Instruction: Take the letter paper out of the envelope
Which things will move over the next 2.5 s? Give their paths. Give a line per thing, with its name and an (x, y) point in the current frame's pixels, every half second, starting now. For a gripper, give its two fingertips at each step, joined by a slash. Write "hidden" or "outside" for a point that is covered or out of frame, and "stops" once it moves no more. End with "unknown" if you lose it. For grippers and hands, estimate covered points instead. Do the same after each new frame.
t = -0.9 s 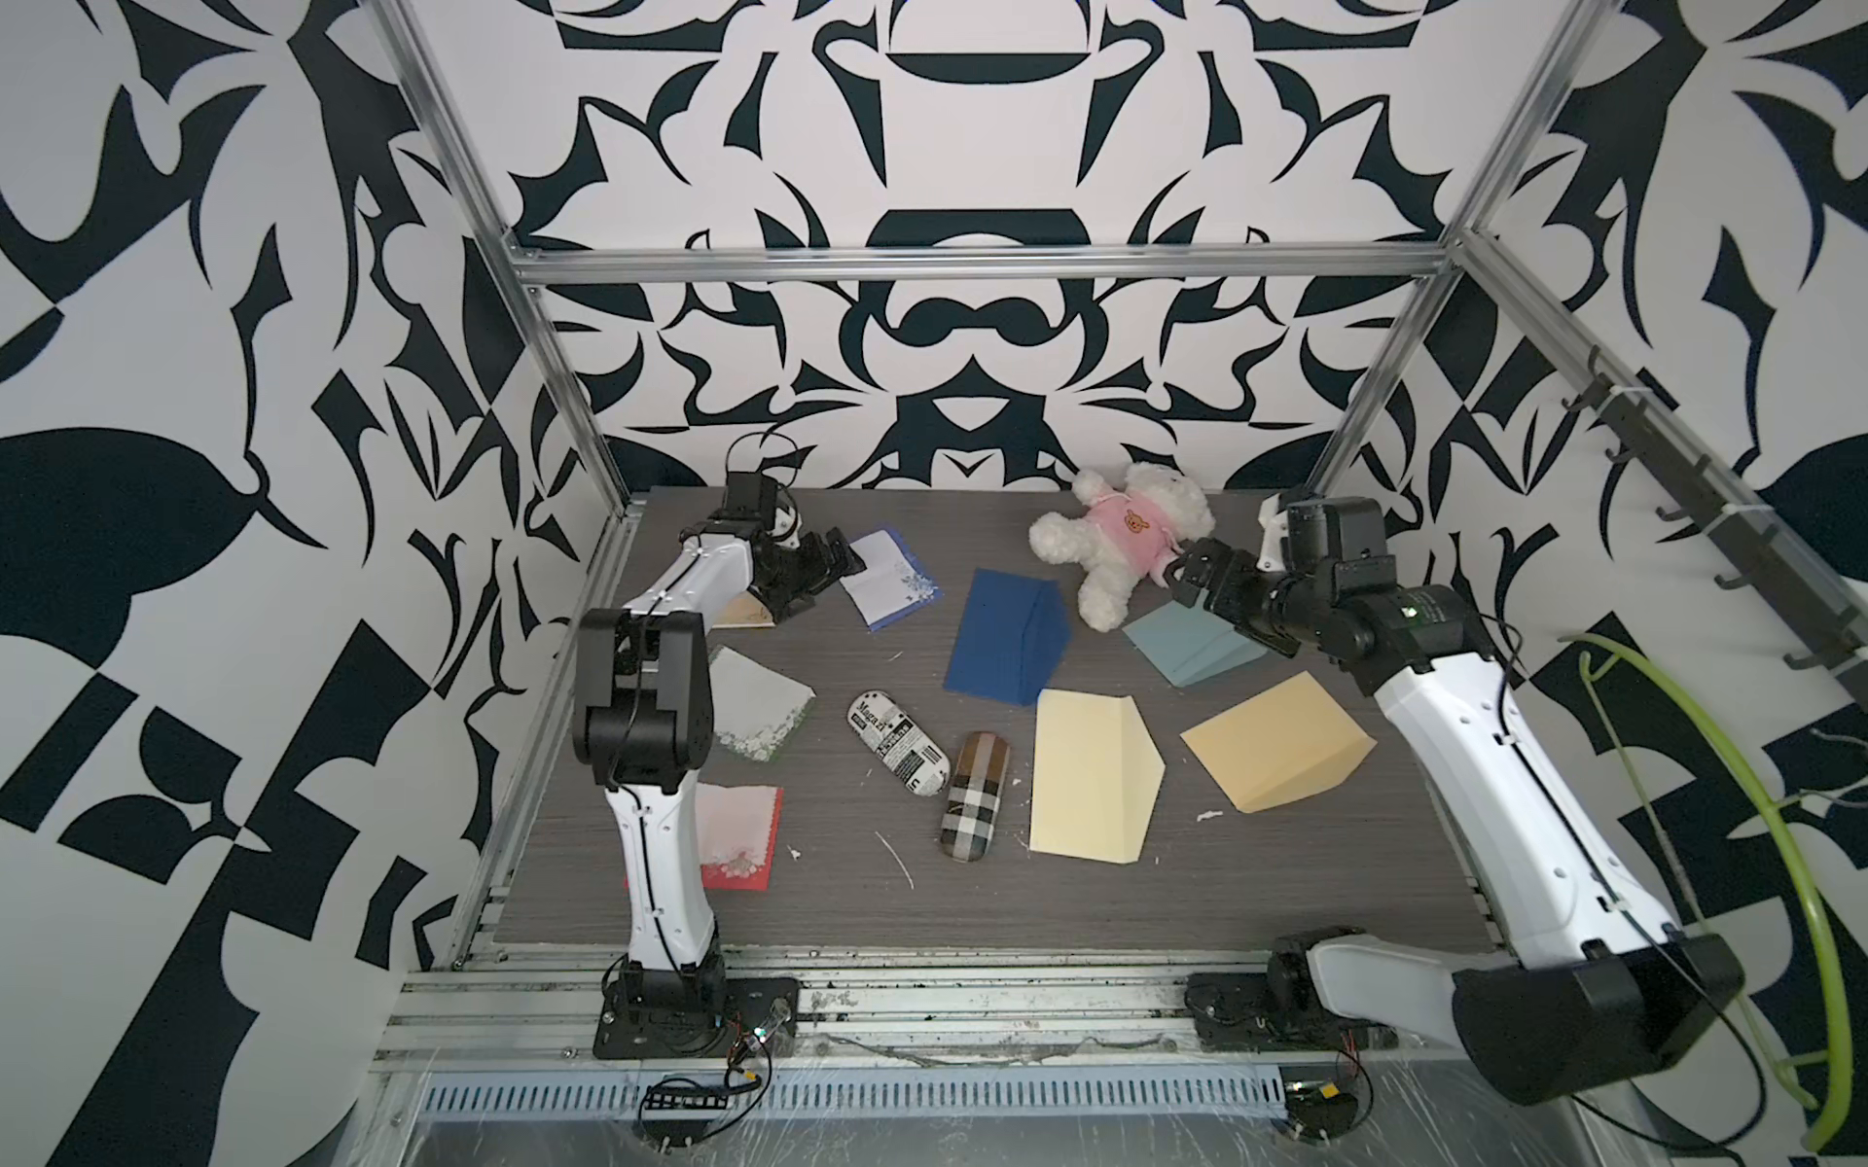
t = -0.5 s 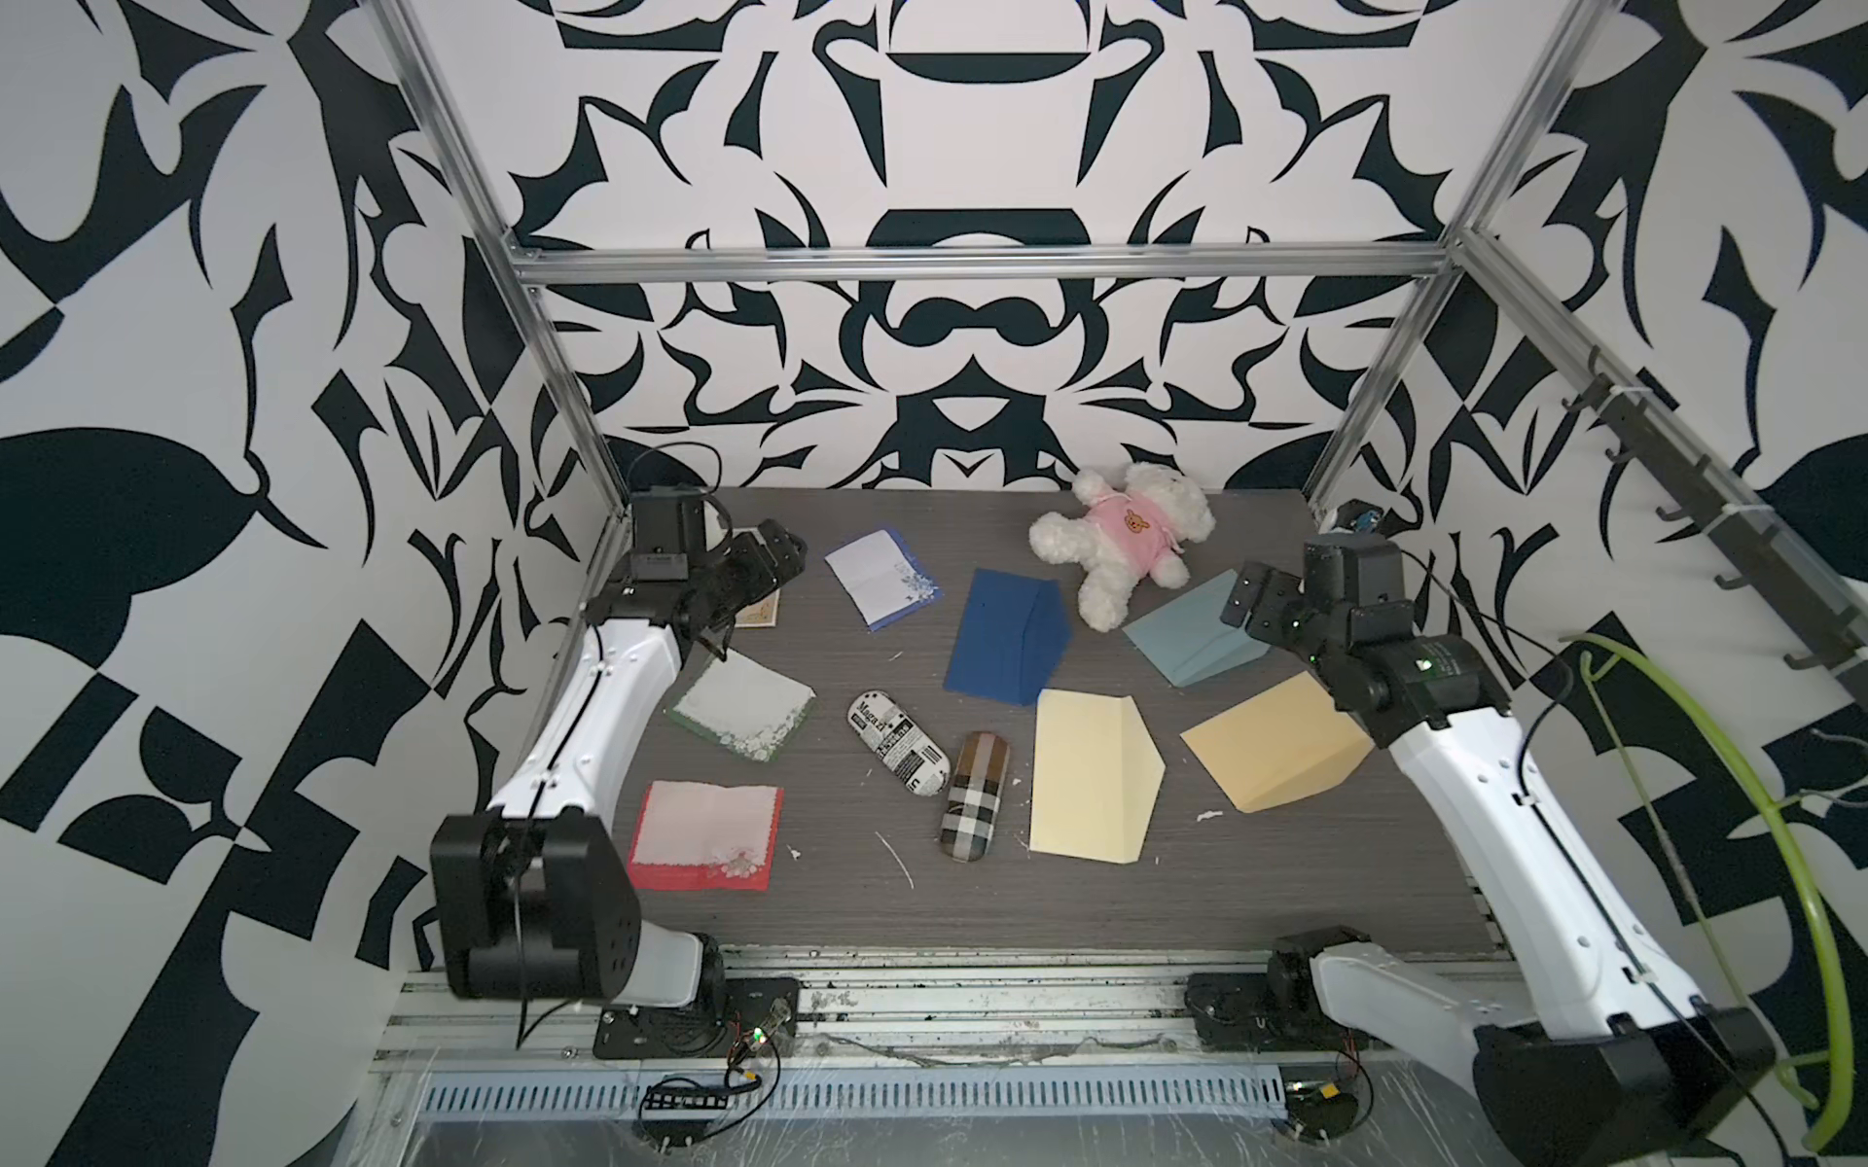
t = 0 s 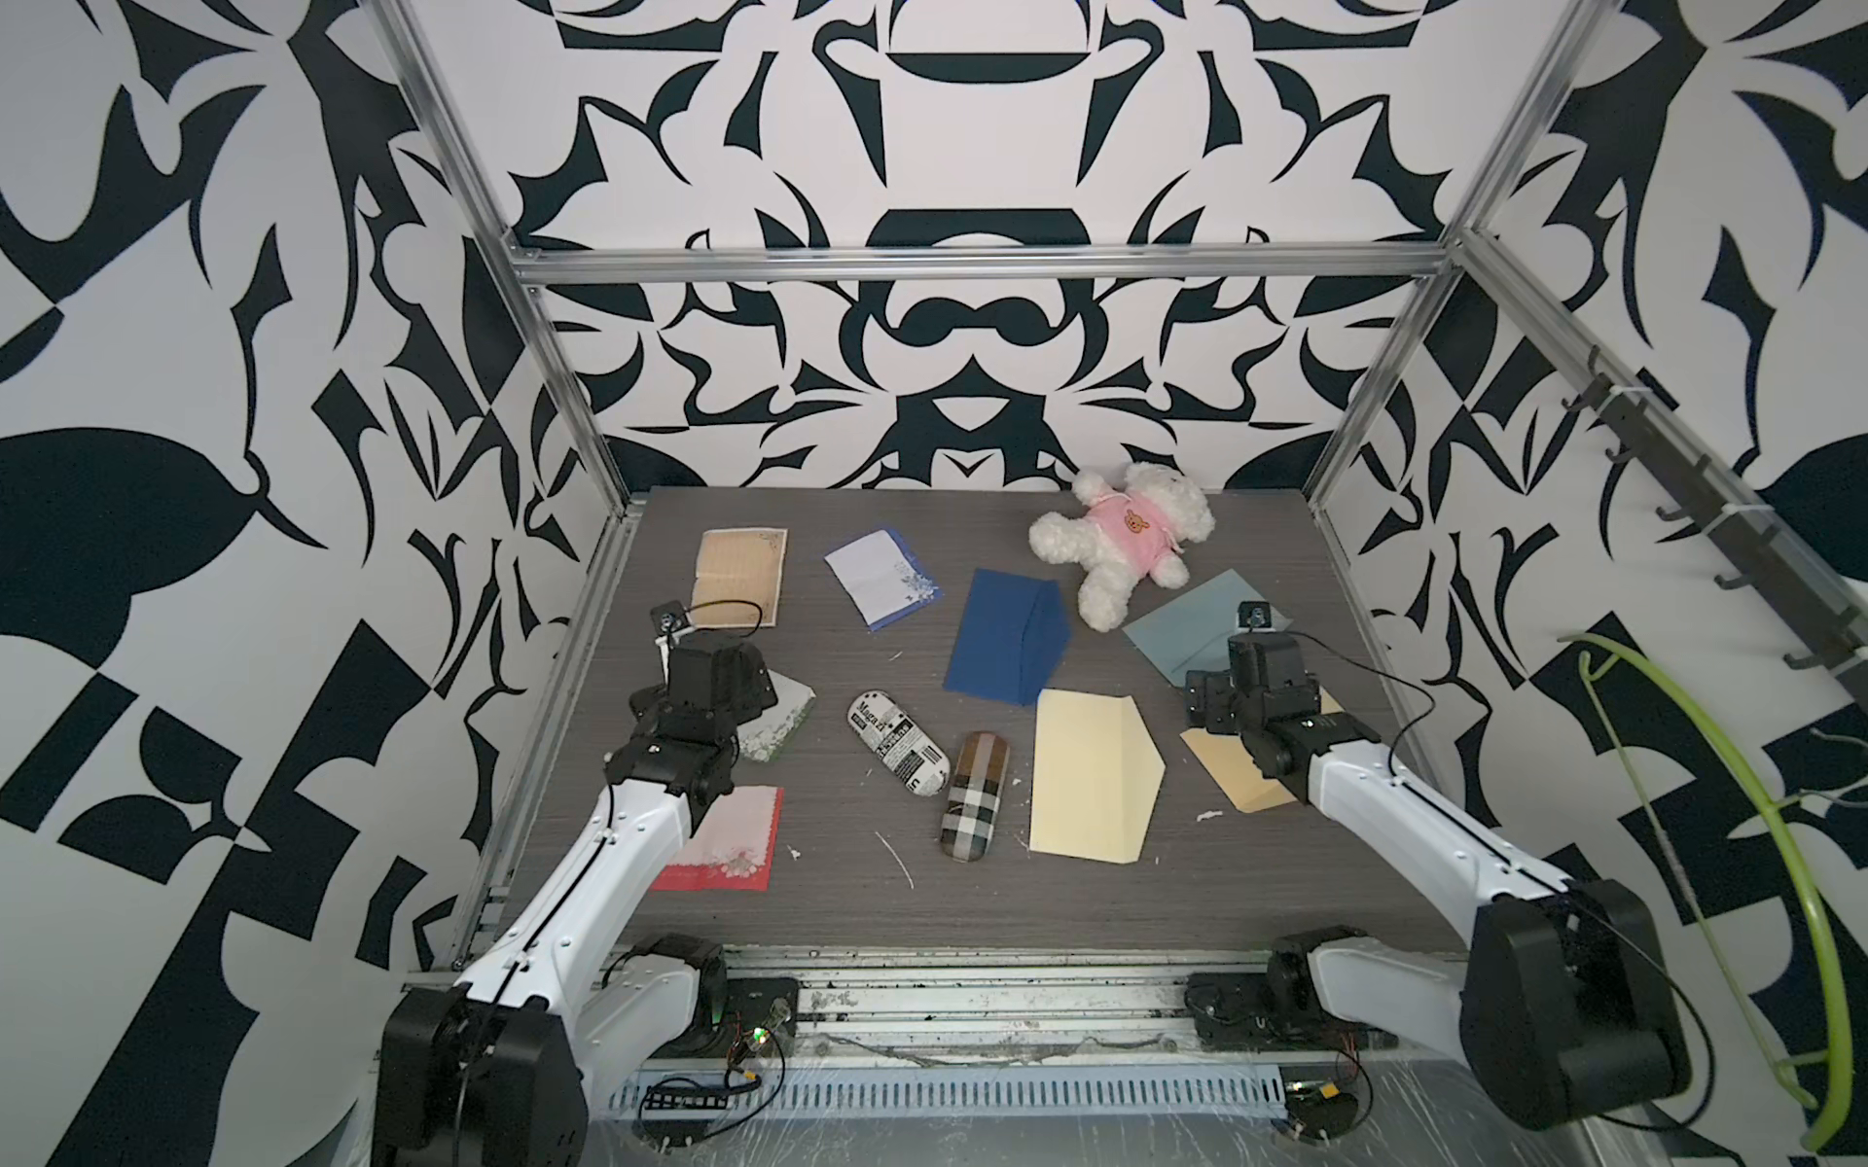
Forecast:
robot's right gripper: (1202, 686)/(1283, 689) (1181, 685)/(1256, 684) stops

